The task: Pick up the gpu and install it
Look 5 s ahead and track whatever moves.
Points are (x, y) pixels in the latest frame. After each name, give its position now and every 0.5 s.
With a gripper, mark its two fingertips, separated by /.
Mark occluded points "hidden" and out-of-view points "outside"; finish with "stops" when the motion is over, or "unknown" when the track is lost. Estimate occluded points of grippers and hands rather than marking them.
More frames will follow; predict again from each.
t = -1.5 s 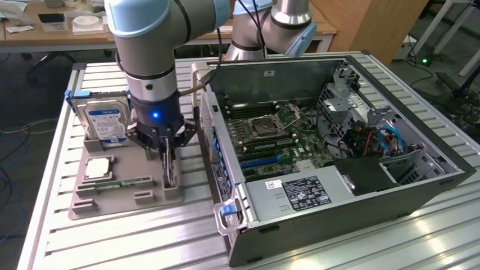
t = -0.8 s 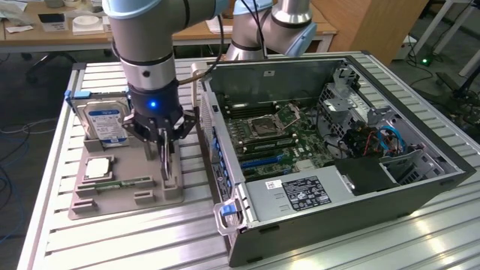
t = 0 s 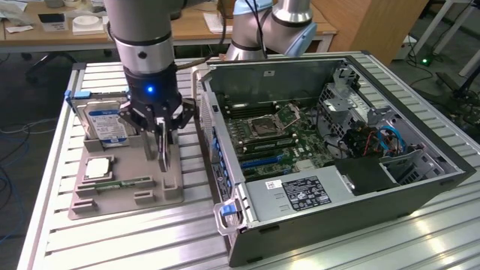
graphics card: (163, 136) (162, 131) (161, 126) (161, 121) (160, 116) (159, 110) (158, 104) (157, 97) (156, 91) (157, 88) (158, 84)
gripper: (170, 142)/(160, 143) (169, 135)/(159, 135) (168, 127)/(157, 127) (167, 123)/(157, 123) (166, 119)/(156, 119) (166, 116)/(155, 117) (165, 111)/(154, 112) (164, 103)/(152, 104) (162, 94)/(151, 94) (162, 87)/(150, 88) (163, 86)/(151, 87)

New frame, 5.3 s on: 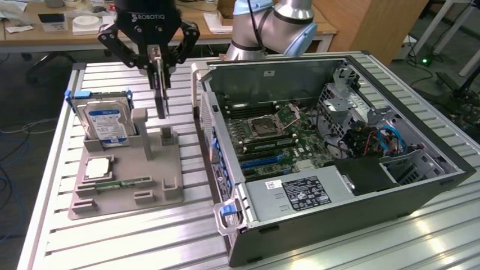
graphics card: (159, 83) (167, 82) (176, 81) (185, 80) (194, 79) (204, 78) (213, 77) (223, 77) (233, 76) (245, 75) (255, 74)
gripper: (166, 86)/(154, 87) (173, 85)/(161, 86) (178, 85)/(167, 86) (188, 84)/(177, 85) (199, 83)/(188, 84) (205, 83)/(195, 84) (213, 82)/(202, 83) (223, 81)/(212, 82) (233, 80)/(223, 81) (243, 79)/(233, 80) (254, 78)/(245, 79)

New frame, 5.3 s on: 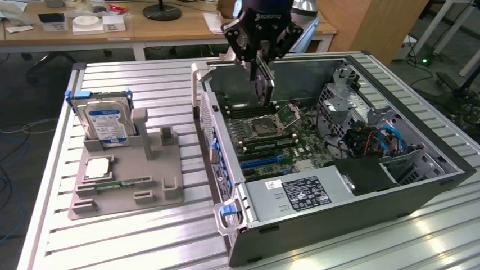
graphics card: (261, 73) (268, 73) (275, 72) (282, 71) (289, 70) (296, 70) (303, 68) stops
gripper: (260, 78)/(250, 79) (266, 77)/(256, 78) (272, 77)/(262, 77) (278, 76)/(269, 77) (287, 75)/(278, 76) (294, 74)/(286, 75) (302, 73)/(294, 74) stops

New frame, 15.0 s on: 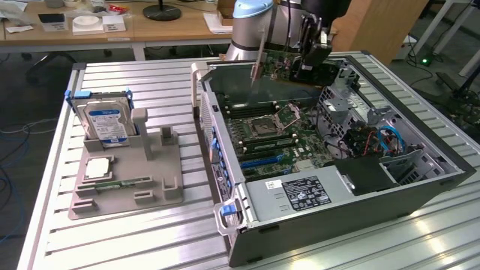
graphics card: (295, 68) (295, 69) (295, 69) (296, 70) (296, 72) (296, 74) (295, 77) (294, 80) (292, 84) (291, 88) (289, 90)
gripper: (299, 73)/(300, 78) (298, 73)/(300, 79) (298, 74)/(300, 79) (297, 74)/(301, 80) (296, 76)/(300, 81) (296, 80)/(300, 85) (295, 81)/(299, 87) (294, 84)/(298, 90) (294, 88)/(297, 93) (293, 92)/(296, 97) (291, 93)/(294, 99)

